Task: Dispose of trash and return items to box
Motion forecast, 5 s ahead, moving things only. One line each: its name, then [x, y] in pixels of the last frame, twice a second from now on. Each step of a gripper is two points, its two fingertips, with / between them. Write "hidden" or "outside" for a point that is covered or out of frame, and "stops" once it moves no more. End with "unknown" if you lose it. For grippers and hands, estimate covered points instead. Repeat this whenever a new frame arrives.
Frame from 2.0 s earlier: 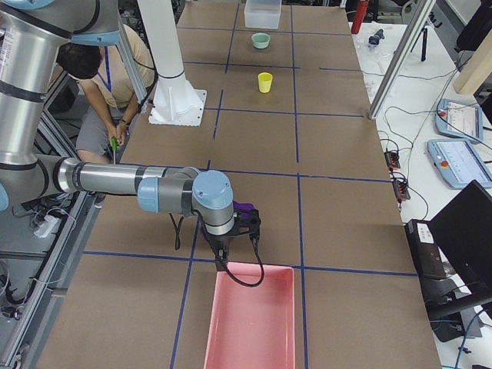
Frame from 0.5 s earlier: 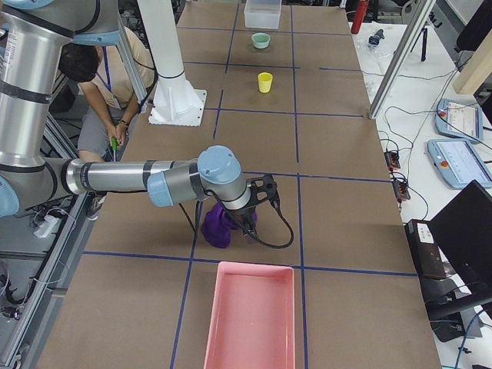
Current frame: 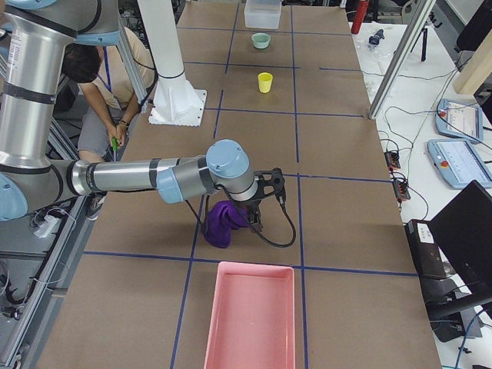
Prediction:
yellow cup: [264, 82] [264, 82] [264, 82] [264, 82] [265, 79] [266, 72] [277, 36] [284, 15] hidden hidden [260, 3]
robot's left gripper: [292, 3]/[283, 8] [279, 28]/[272, 32] [265, 56]/[265, 60] [264, 70]/[266, 74] [262, 77]/[262, 79] [266, 69]/[266, 69] [284, 32]/[284, 32] [282, 0]/[282, 1] outside outside [260, 2]/[260, 2]
robot's right gripper: [256, 199]/[260, 225] [263, 188]/[266, 213] [265, 192]/[268, 216] [264, 193]/[267, 217] [264, 194]/[267, 218] [264, 192]/[268, 216] [264, 185]/[270, 209] stops

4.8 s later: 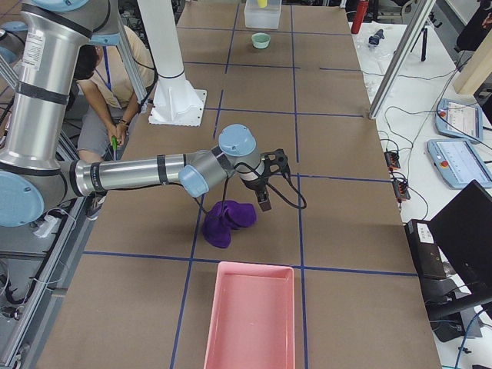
yellow cup: [262, 1] [258, 6] [254, 11] [253, 13] stops
purple cloth: [227, 221] [227, 221] [227, 221] [227, 221] [227, 221] [227, 221] [227, 221] [228, 224] [232, 244] [236, 274] [240, 300]
robot's left gripper: outside [256, 8]/[256, 8] [254, 9]/[253, 10] [259, 7]/[256, 9] outside/[265, 1] outside outside stops
robot's right gripper: [262, 184]/[268, 206] [260, 186]/[266, 208] [260, 187]/[266, 210] [260, 187]/[267, 209] [256, 178]/[261, 199] [237, 186]/[241, 206] [228, 203]/[231, 217] [233, 212]/[233, 213] [245, 228]/[246, 229] [268, 252]/[269, 252] [247, 282]/[248, 284]

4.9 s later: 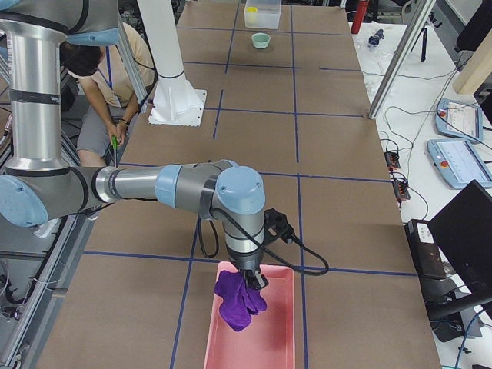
pale green bowl: [261, 41] [261, 41] [261, 41] [261, 41] [261, 41] [261, 41] [260, 43] [256, 40] [258, 27] [263, 15] [267, 7]
purple cloth: [239, 299] [246, 307] stops
robot's left gripper: outside outside outside/[278, 4] [272, 15]/[266, 21] [265, 26]/[261, 31] [262, 32]/[260, 36] [260, 39]/[260, 40] [257, 39]/[257, 39] [259, 25]/[259, 25] [270, 5]/[269, 6] outside
robot's right gripper: [250, 281]/[251, 283] [251, 242]/[257, 262] [263, 188]/[267, 213] [259, 178]/[263, 200] [258, 177]/[262, 197] [258, 177]/[262, 198] [258, 178]/[262, 199] [258, 179]/[262, 200] [258, 179]/[262, 200] [258, 180]/[262, 201] [259, 184]/[264, 204]

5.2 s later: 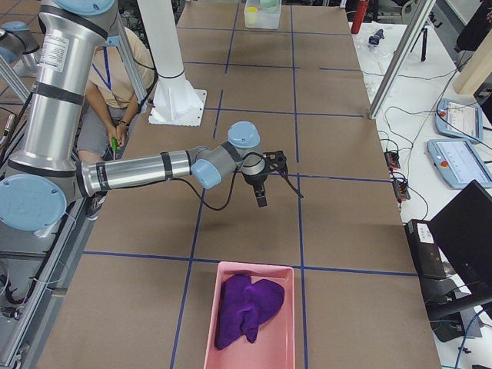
pale green bowl: [269, 5] [268, 9] [268, 13] stops
robot's left gripper: [273, 1]/[273, 1] outside/[272, 1] outside outside outside outside outside stops
robot's right gripper: [259, 184]/[264, 205] [259, 184]/[264, 205] [258, 185]/[262, 207] [249, 192]/[251, 215] [238, 214]/[241, 240] [230, 230]/[232, 257] [231, 230]/[233, 257] [233, 224]/[236, 250] stops

